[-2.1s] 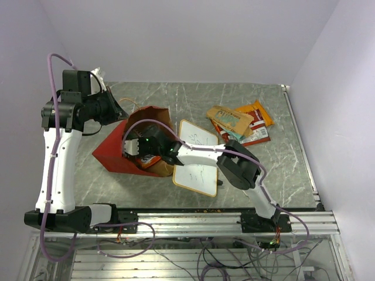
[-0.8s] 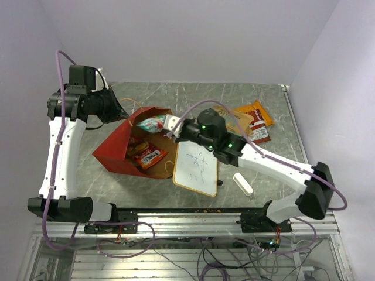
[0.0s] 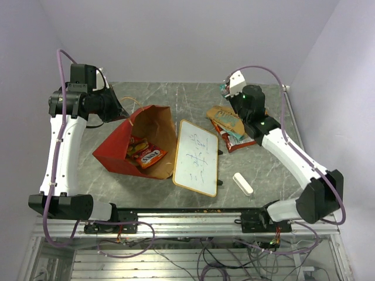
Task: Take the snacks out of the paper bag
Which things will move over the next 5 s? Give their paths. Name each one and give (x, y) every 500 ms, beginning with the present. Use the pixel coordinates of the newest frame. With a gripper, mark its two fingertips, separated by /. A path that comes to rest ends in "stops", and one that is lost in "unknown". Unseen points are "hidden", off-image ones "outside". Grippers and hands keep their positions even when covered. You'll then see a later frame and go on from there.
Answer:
teal snack packet: (229, 89) hidden hidden hidden hidden (253, 115) stops
robot's right gripper: (237, 96)/(238, 95) (257, 103)/(258, 103) (250, 111)/(251, 111) (242, 113)/(251, 111) (231, 109)/(248, 107) (195, 99)/(211, 96) (150, 143)/(152, 125) (147, 164)/(143, 149) (159, 165)/(153, 152) (156, 164)/(153, 156) (157, 148)/(157, 147)

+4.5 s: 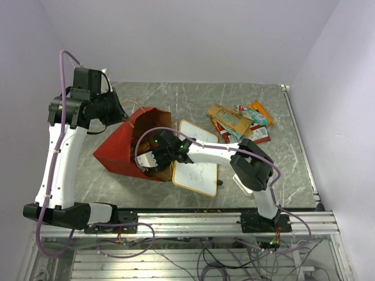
orange Fox's candy packet: (146, 156) (146, 154) (150, 147) (168, 122) (204, 106) (223, 102) (226, 106) (228, 115) (230, 121) (233, 122) (235, 119)
robot's right gripper: (156, 163)/(153, 156) (158, 147)/(157, 146) (160, 139)/(160, 138) (176, 116)/(176, 115) (223, 97)/(224, 97) (236, 96)/(237, 95) (235, 101)/(236, 100) (237, 114)/(238, 114) (239, 125)/(239, 124) (243, 129)/(244, 128) (247, 123)/(247, 122)

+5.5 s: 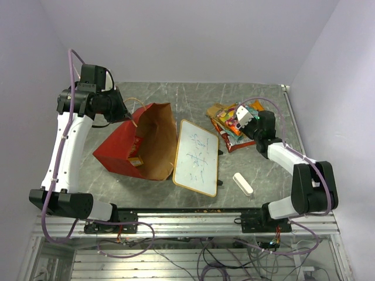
red paper bag: (140, 144) (140, 144) (141, 144) (140, 144) (139, 144) (138, 145) (138, 145) (136, 146) (132, 145) (132, 143) (132, 140)
red snack packet: (131, 146) (131, 146) (131, 146) (131, 146) (131, 146) (130, 146) (129, 146) hidden hidden hidden (122, 140)
small yellow snack packet: (135, 162) (135, 162) (135, 162) (135, 162) (135, 162) (135, 162) hidden hidden (126, 160) (126, 158) (129, 156)
robot's left gripper: (132, 118)/(132, 118) (133, 118)/(133, 118) (134, 117)/(134, 117) (132, 118)/(132, 118) (128, 118)/(128, 118) (126, 117)/(126, 117) (131, 115)/(131, 115) (135, 115)/(135, 115) (135, 122)/(135, 122) (127, 121)/(127, 121) (119, 115)/(119, 115)
robot's right gripper: (246, 127)/(250, 123) (248, 135)/(257, 125) (235, 133)/(244, 123) (180, 132)/(185, 117) (149, 153)/(150, 136) (141, 157)/(140, 140) (135, 156)/(132, 139) (126, 157)/(124, 139) (119, 152)/(118, 139) (122, 145)/(122, 144) (131, 136)/(131, 134)

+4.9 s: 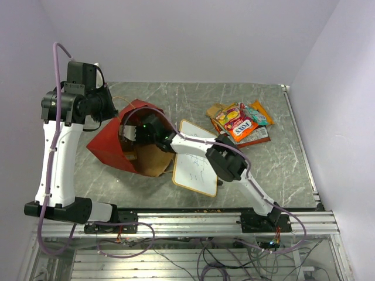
red snack packet: (122, 140) (127, 139) (149, 130) (176, 116) (222, 102) (239, 109) (240, 113) stops
robot's left gripper: (118, 114)/(118, 114) (119, 117)/(119, 117) (124, 115)/(124, 115) (131, 116)/(131, 116) (131, 116)/(131, 116) (132, 115)/(132, 115) (132, 114)/(132, 114) (132, 116)/(132, 116) (132, 114)/(132, 114) (130, 113)/(130, 113) (129, 116)/(129, 116)
robot's right gripper: (131, 135)/(131, 134) (134, 144)/(134, 142) (153, 146)/(153, 144) (172, 140)/(172, 139) (222, 106)/(223, 105) (234, 114)/(235, 114) (235, 118)/(236, 117) (233, 115)/(238, 113) (233, 112)/(244, 108) (217, 108)/(230, 99) (175, 126)/(185, 113)

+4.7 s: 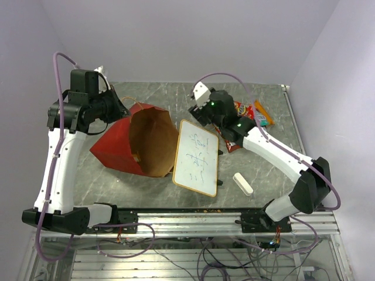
red paper bag: (137, 141) (135, 141) (133, 143) (132, 149) (131, 152) (132, 148) (134, 144) (137, 142) (136, 144) stops
small yellow snack packet: (133, 157) (131, 158) (128, 160) (120, 168) (118, 167) hidden hidden hidden hidden hidden hidden
robot's left gripper: (130, 113)/(130, 113) (125, 120)/(125, 120) (120, 126)/(120, 126) (118, 126)/(118, 126) (118, 133)/(118, 133) (122, 129)/(122, 129) (121, 129)/(121, 129) (122, 124)/(122, 124) (123, 117)/(123, 117) (128, 118)/(128, 118) (131, 119)/(131, 119)
robot's right gripper: (199, 112)/(211, 101) (161, 135)/(167, 120) (139, 155)/(139, 146) (121, 174)/(119, 166) (125, 167)/(125, 157) (122, 170)/(121, 155) (118, 170)/(118, 154) (131, 169)/(133, 154) (132, 162)/(135, 146) stops

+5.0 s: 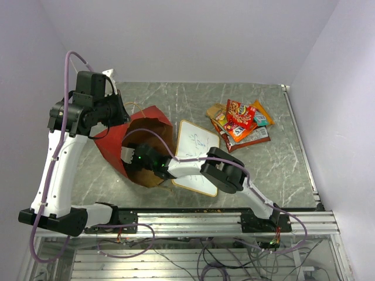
red paper bag: (137, 146) (136, 145) (134, 145) (133, 143) (138, 134) (143, 129) (143, 132) (143, 139) (133, 140) stops
small yellow snack packet: hidden hidden (123, 146) (133, 129) (162, 104) (180, 93) (182, 94) (182, 95) (182, 97) (182, 99) (183, 104)
robot's left gripper: (131, 119)/(131, 119) (126, 119)/(126, 119) (123, 113)/(123, 113) (118, 112)/(118, 112) (129, 103)/(129, 103) (129, 89)/(129, 89) (126, 89)/(126, 89) (129, 105)/(129, 105) (111, 127)/(111, 127) (105, 153)/(111, 142) (88, 151)/(100, 135)
robot's right gripper: (130, 161)/(133, 149) (135, 154)/(135, 154) (137, 147)/(138, 146) (146, 127)/(147, 126) (179, 104)/(179, 103) (193, 97)/(194, 96) (194, 101)/(195, 100) (193, 101)/(194, 100) (193, 103)/(194, 102) (193, 105)/(193, 104) (194, 112)/(195, 111)

